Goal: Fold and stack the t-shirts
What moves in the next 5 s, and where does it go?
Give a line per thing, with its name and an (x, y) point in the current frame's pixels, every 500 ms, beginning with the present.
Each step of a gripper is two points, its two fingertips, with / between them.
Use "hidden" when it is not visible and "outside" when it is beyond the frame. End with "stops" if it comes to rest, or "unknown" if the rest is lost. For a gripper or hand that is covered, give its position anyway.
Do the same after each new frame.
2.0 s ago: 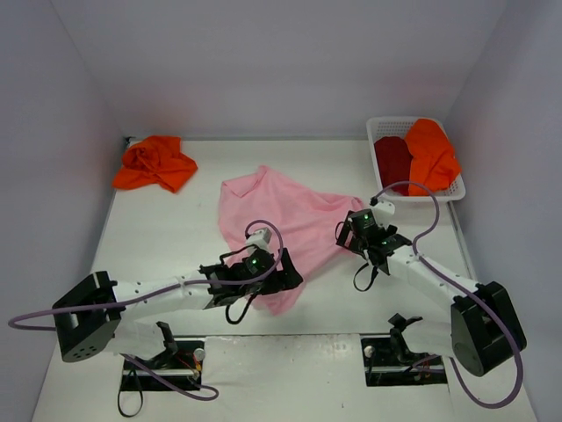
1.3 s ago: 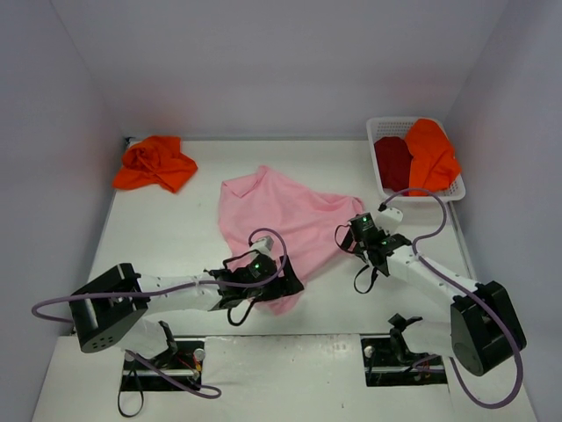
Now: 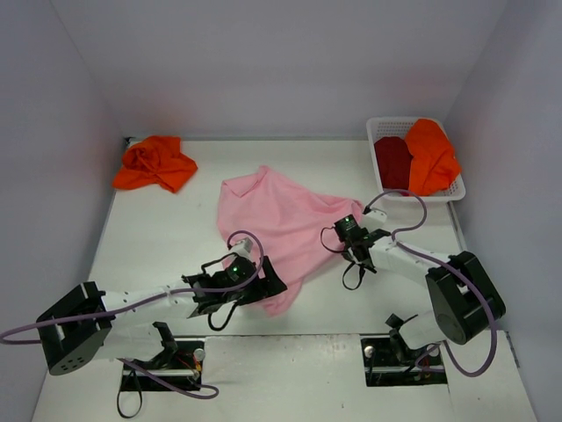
pink t-shirt: (280, 231) (279, 231) (279, 232) (279, 235) (285, 235) (290, 235) stops
left gripper: (280, 279)/(246, 291) (279, 279)/(245, 291) (275, 282)/(241, 294) (268, 281)/(235, 294) (276, 263)/(243, 278) (285, 245)/(251, 261) (277, 229)/(244, 247) (273, 216)/(240, 234) (288, 201)/(256, 220) (313, 200)/(283, 215) (318, 199)/(287, 213)
right gripper: (340, 252)/(344, 255) (336, 254)/(341, 257) (336, 257)/(340, 260) (332, 265)/(336, 268) (329, 272)/(333, 275) (326, 280)/(330, 282) (326, 281)/(330, 284) (323, 282)/(328, 284) (320, 283)/(325, 286) (316, 283)/(321, 286) (313, 283)/(317, 286)

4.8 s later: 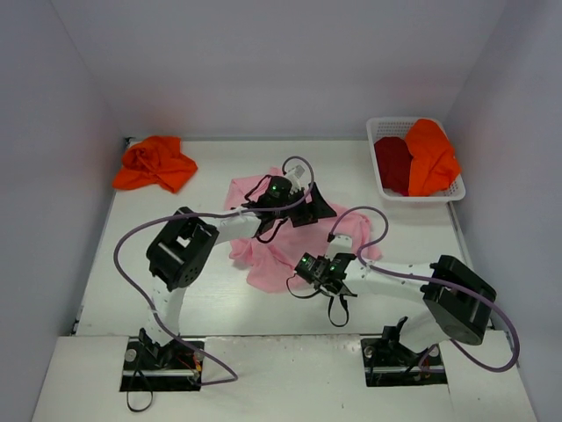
pink t-shirt: (292, 232) (291, 232) (288, 232) (284, 231) (280, 231) (276, 230) (272, 231) (262, 230) (250, 226) stops
left gripper: (326, 204)/(295, 217) (307, 194)/(277, 208) (286, 184)/(256, 200) (273, 178)/(244, 194) (260, 173)/(233, 189) (249, 168)/(222, 184) (248, 171)/(221, 183) (240, 169)/(211, 180) (226, 161)/(199, 173) (219, 157)/(192, 171) (218, 157)/(191, 172)
right gripper: (313, 282)/(318, 285) (312, 285)/(316, 288) (310, 287)/(315, 289) (308, 288)/(313, 291) (306, 290)/(311, 292) (305, 291)/(309, 294) (305, 291)/(310, 294) (307, 292)/(311, 295) (308, 293)/(313, 296) (312, 296)/(317, 299) (311, 284)/(323, 291)

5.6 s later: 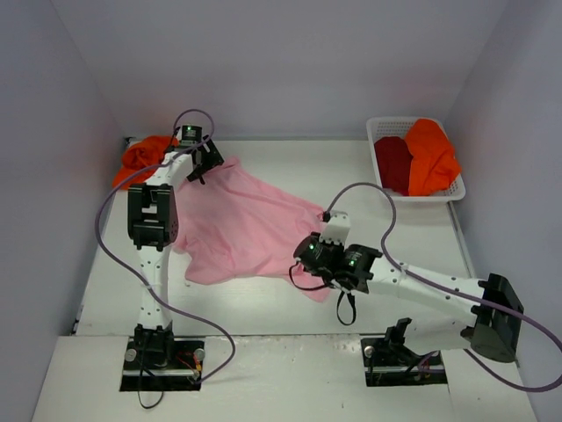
left gripper: (218, 157)/(191, 174) (228, 164)/(200, 182) (228, 164)/(200, 182) (227, 164)/(199, 182) (227, 164)/(199, 182) (227, 164)/(198, 182) (226, 164)/(198, 182) (226, 150)/(198, 168) (228, 153)/(200, 169) stops
right gripper: (309, 270)/(330, 282) (321, 221)/(341, 234) (322, 221)/(341, 229) (322, 221)/(340, 227) (320, 224)/(337, 230) (319, 222)/(336, 228) (319, 221)/(334, 225) stops

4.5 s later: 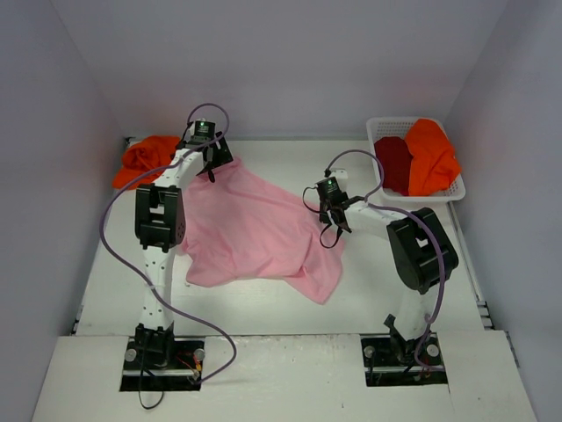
pink t-shirt: (252, 230) (252, 230) (253, 231) (253, 231) (253, 231) (253, 231) (253, 231) (253, 231) (253, 231) (256, 228) (265, 223)
left gripper: (227, 155)/(198, 168) (228, 156)/(198, 168) (233, 151)/(202, 161) (233, 147)/(200, 154) (232, 146)/(199, 150) (230, 157)/(200, 163) (227, 162)/(206, 166) (223, 165)/(213, 168) (221, 165)/(215, 167) (218, 158)/(213, 159) (218, 146)/(207, 150)
right gripper: (321, 221)/(332, 224) (322, 222)/(330, 224) (324, 224)/(328, 226) (324, 225)/(328, 226) (324, 225)/(328, 227) (324, 225)/(328, 227) (324, 225)/(328, 227) (324, 225)/(328, 227) (324, 222)/(328, 224) (327, 208)/(332, 209) (334, 182)/(339, 184)

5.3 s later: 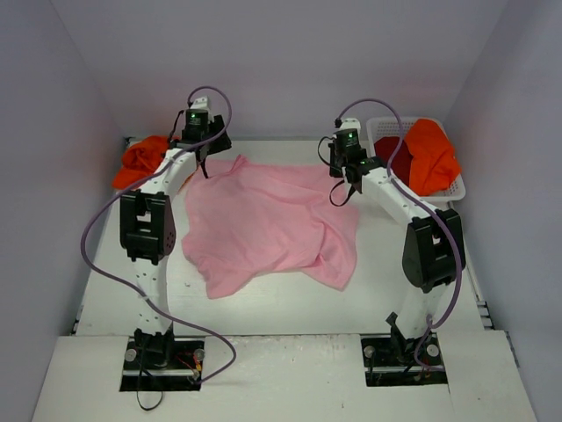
pink t-shirt: (268, 222) (269, 222) (270, 223) (270, 223) (270, 223) (270, 223) (270, 223) (270, 223) (270, 223) (266, 217) (269, 207)
left gripper: (226, 142)/(203, 149) (237, 152)/(210, 157) (243, 163)/(216, 164) (242, 160)/(216, 161) (240, 161)/(217, 162) (240, 163)/(217, 164) (241, 166)/(218, 167) (237, 166)/(223, 167) (234, 167)/(229, 168) (230, 142)/(225, 144) (224, 134)/(219, 135)
right gripper: (334, 176)/(338, 178) (333, 182)/(338, 183) (333, 187)/(337, 189) (333, 188)/(337, 190) (332, 190)/(336, 192) (332, 191)/(336, 193) (332, 192)/(336, 193) (332, 192)/(336, 194) (332, 192)/(336, 194) (334, 188)/(338, 189) (339, 173)/(344, 175)

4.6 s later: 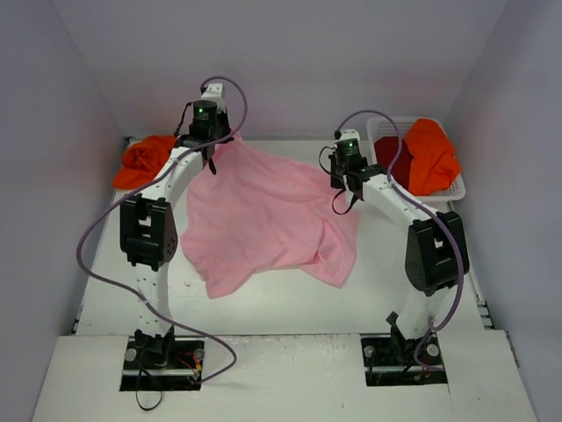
pink t-shirt: (266, 215) (270, 206) (268, 189) (261, 170) (277, 205) (324, 259) (352, 279) stops
left gripper: (228, 137)/(224, 139) (223, 133)/(219, 135) (208, 121)/(204, 123) (175, 107)/(173, 110) (148, 116)/(145, 118) (172, 137)/(166, 145) (252, 193)/(237, 208) (292, 235)/(277, 246) (306, 248)/(294, 254) (313, 244)/(302, 249) (315, 245)/(308, 249)
right gripper: (334, 186)/(338, 187) (340, 171)/(345, 173) (352, 151)/(355, 154) (372, 135)/(375, 138) (391, 144)/(393, 147) (386, 158)/(388, 161) (377, 161)/(378, 165) stops

